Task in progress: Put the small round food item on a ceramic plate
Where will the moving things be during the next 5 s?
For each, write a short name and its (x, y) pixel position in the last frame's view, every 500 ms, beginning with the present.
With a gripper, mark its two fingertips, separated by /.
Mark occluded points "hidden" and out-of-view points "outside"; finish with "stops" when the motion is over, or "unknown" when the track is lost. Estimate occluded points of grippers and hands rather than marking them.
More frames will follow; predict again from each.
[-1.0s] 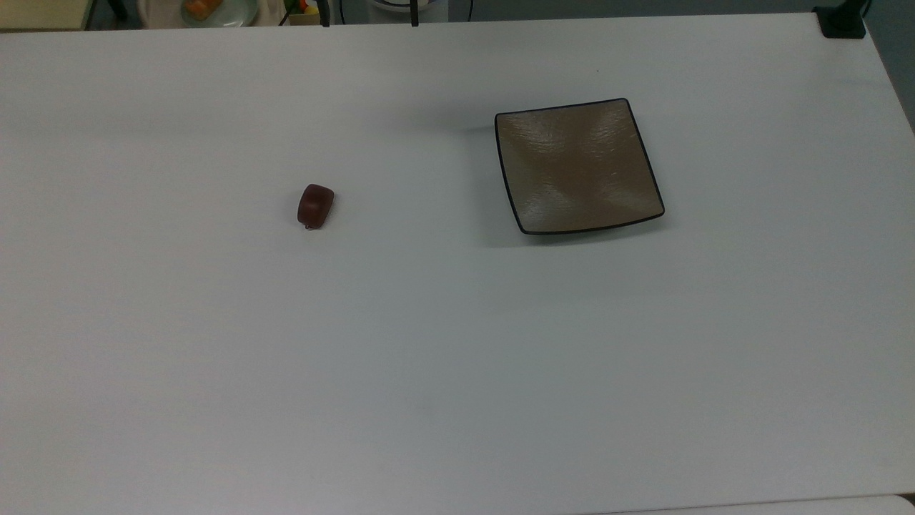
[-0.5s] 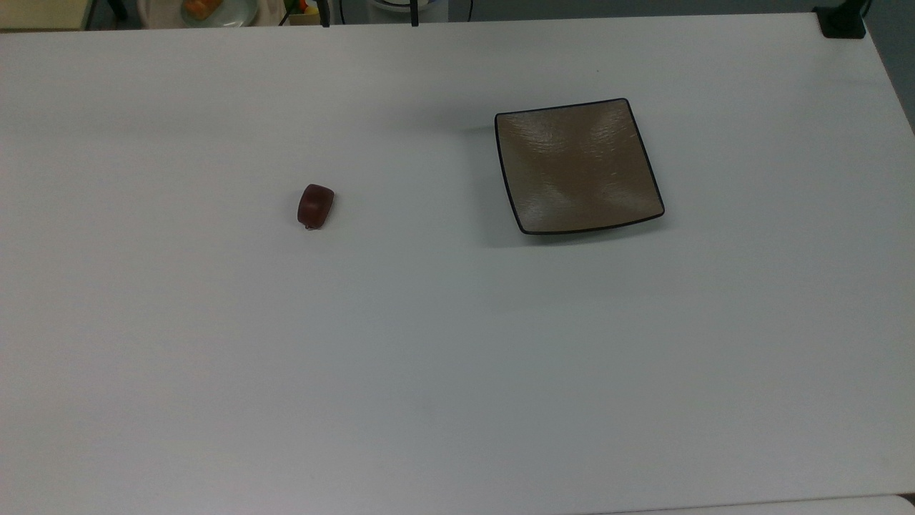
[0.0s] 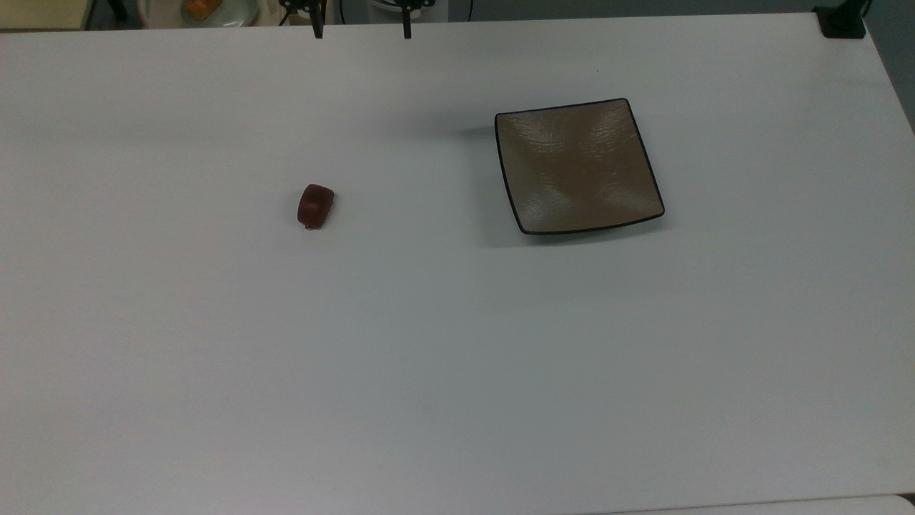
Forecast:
small dark red food item: (316, 206) (316, 206) (316, 206) (316, 206) (316, 206) (316, 206) (316, 206) (317, 206) (317, 207) (307, 185) (297, 127)
gripper: (322, 32)/(402, 33) (302, 62)/(379, 65) (282, 115)/(355, 121) (282, 149)/(350, 156) (288, 177)/(351, 184) (289, 194)/(349, 202) (291, 204)/(345, 211) (302, 211)/(339, 216) (314, 214)/(323, 215) (309, 203)/(317, 204) (293, 132)/(301, 133)

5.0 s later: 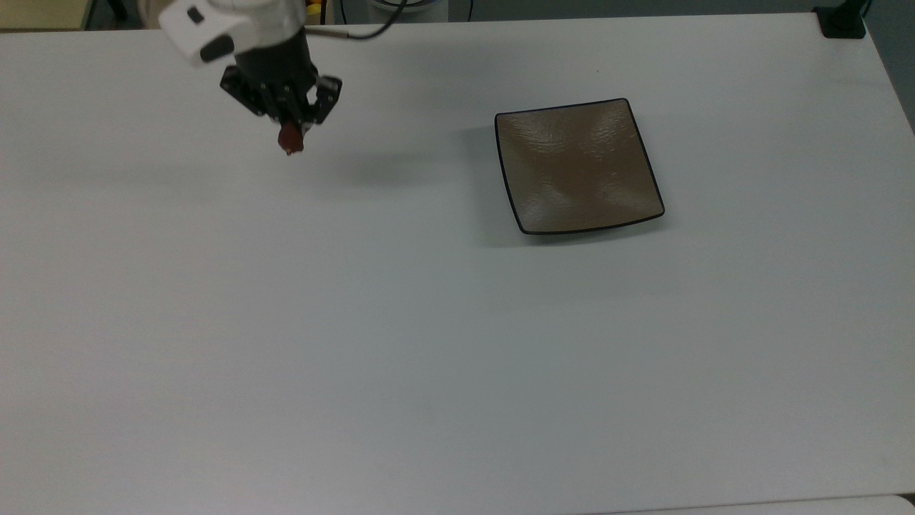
small dark red food item: (292, 132) (365, 69) (482, 57) (539, 98) (567, 143) (580, 169) (583, 177) stops
gripper: (293, 138)/(301, 140) (360, 70)/(370, 70) (475, 59)/(485, 58) (536, 103)/(545, 102) (564, 152)/(573, 151) (577, 180)/(586, 179) (569, 185)/(601, 181) (558, 181)/(617, 175) (511, 119)/(579, 118) (397, 34)/(472, 39) (338, 39)/(415, 33)

